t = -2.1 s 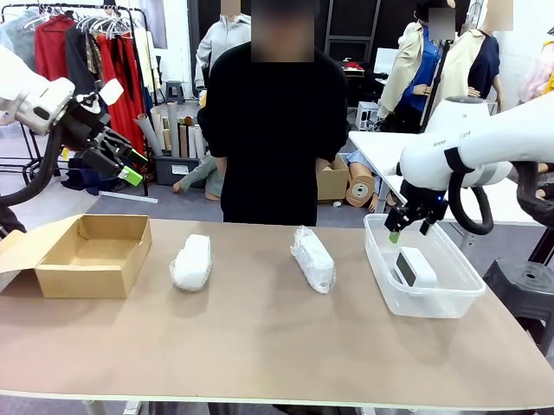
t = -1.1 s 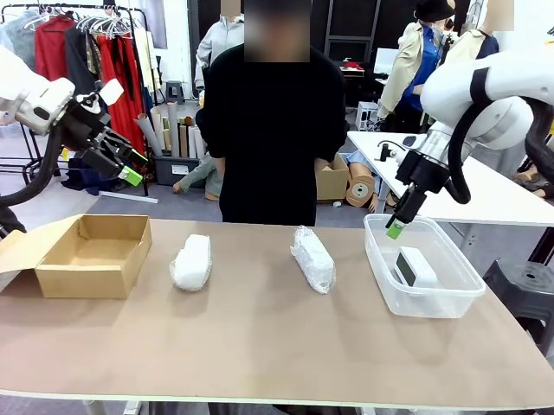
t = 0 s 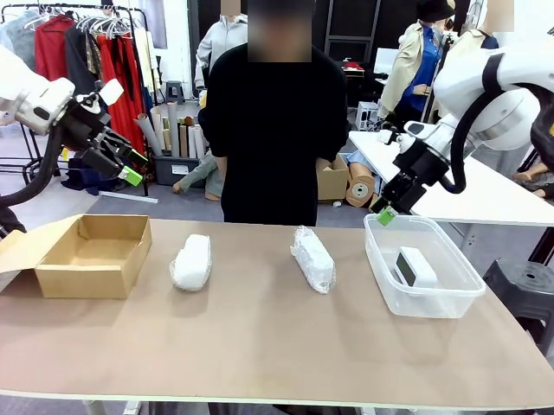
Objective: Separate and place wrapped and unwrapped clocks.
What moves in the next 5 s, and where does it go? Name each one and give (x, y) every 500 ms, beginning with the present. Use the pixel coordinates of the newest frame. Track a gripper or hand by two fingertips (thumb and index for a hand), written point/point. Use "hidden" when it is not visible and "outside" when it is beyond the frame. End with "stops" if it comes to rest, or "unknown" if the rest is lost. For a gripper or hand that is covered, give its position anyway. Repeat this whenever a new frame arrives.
hand on the left: outside outside outside outside outside outside (225, 220)/(218, 220) (245, 205)/(244, 208) (280, 182)/(287, 188) (294, 203)/(303, 216) (294, 203)/(305, 217)
robot's right gripper: (376, 213)/(381, 223) (365, 172)/(370, 185) (377, 149)/(385, 158) (386, 146)/(398, 156) (391, 149)/(404, 162) stops

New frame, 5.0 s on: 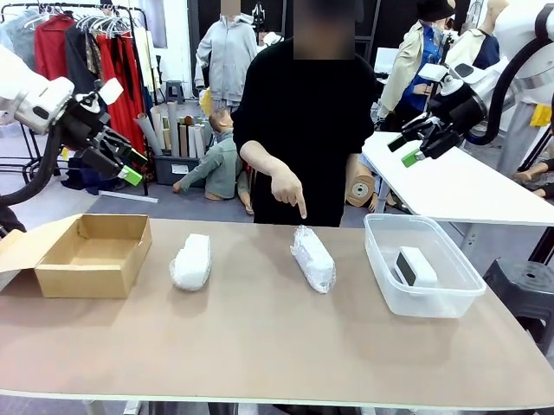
hand on the left: (294, 203)/(305, 217) (288, 198)/(299, 212) stops
robot's left gripper: (139, 180)/(145, 163) (139, 180)/(145, 163) (142, 184)/(149, 166) (161, 191)/(167, 173) (218, 195)/(206, 179) (237, 205)/(223, 189) (236, 203)/(221, 187) (266, 208)/(236, 197) (304, 210)/(269, 204) (320, 212)/(285, 207) (320, 212)/(285, 207)

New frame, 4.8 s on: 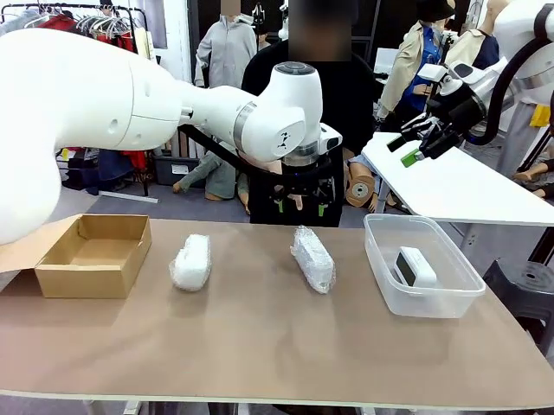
bubble-wrapped clock: (313, 259) (313, 259) (313, 259) (313, 259) (313, 259) (313, 259) (313, 259) (314, 260) (314, 261) (311, 248) (304, 221)
hand on the left: (292, 195)/(299, 208) (292, 195)/(301, 208) (293, 195)/(301, 208) (294, 195)/(303, 207) (290, 194)/(299, 206) (285, 193)/(292, 204) (280, 193)/(284, 202) outside outside outside outside
robot's left gripper: (320, 212)/(285, 208) (315, 216)/(279, 212) (322, 235)/(288, 235) (334, 240)/(302, 243) (334, 247)/(303, 250) (331, 251)/(300, 255) (327, 254)/(297, 257) (325, 257)/(300, 260) (320, 259)/(304, 261) (317, 248)/(300, 249) (321, 217)/(301, 215)

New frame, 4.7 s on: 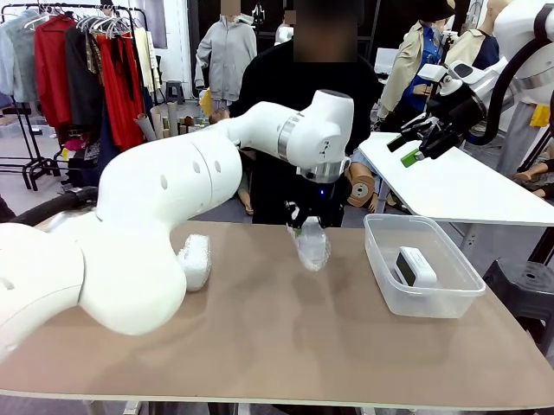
bubble-wrapped clock: (310, 239) (300, 209) (290, 178) (282, 156) (282, 156) (282, 156) (282, 156) (278, 155) (253, 144) (208, 123) (169, 112)
robot's left gripper: (317, 238)/(299, 238) (318, 202)/(298, 201) (300, 173)/(279, 171) (294, 154)/(272, 150) (294, 155)/(272, 152) (295, 155)/(272, 152) (295, 155)/(272, 152) (294, 160)/(272, 155) (271, 136)/(251, 128) (216, 113)/(197, 105) (183, 115)/(163, 108)

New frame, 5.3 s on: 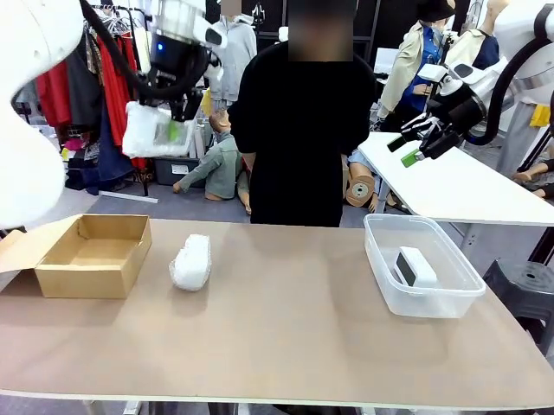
bubble-wrapped clock: (158, 131) (123, 188) (113, 229) (113, 228) (106, 220) (97, 212) (90, 215) (88, 220) (86, 227) (78, 239) (76, 248)
robot's left gripper: (171, 140)/(152, 133) (139, 198)/(118, 189) (131, 224)/(106, 222) (132, 225)/(107, 222) (128, 218)/(104, 215) (111, 207)/(89, 205) (103, 211)/(84, 206) (104, 214)/(84, 210) (102, 222)/(82, 217) (92, 235)/(72, 229) (90, 247)/(71, 242)

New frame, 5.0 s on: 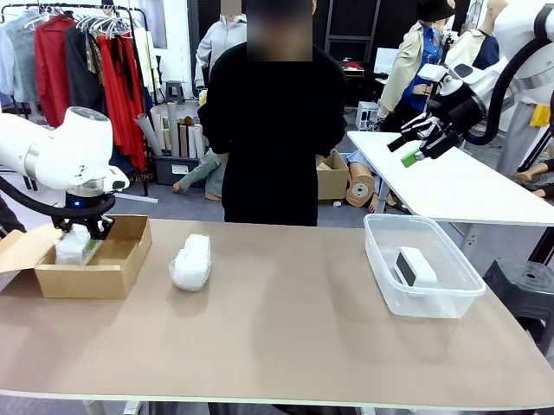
robot's left gripper: (90, 247)/(71, 242) (87, 252)/(68, 247) (89, 253)/(67, 246) (97, 250)/(62, 240) (100, 237)/(65, 229) (102, 226)/(67, 222) (101, 224)/(66, 220) (102, 224)/(66, 221) (102, 224)/(66, 221) (105, 226)/(71, 223) (106, 214)/(89, 208)

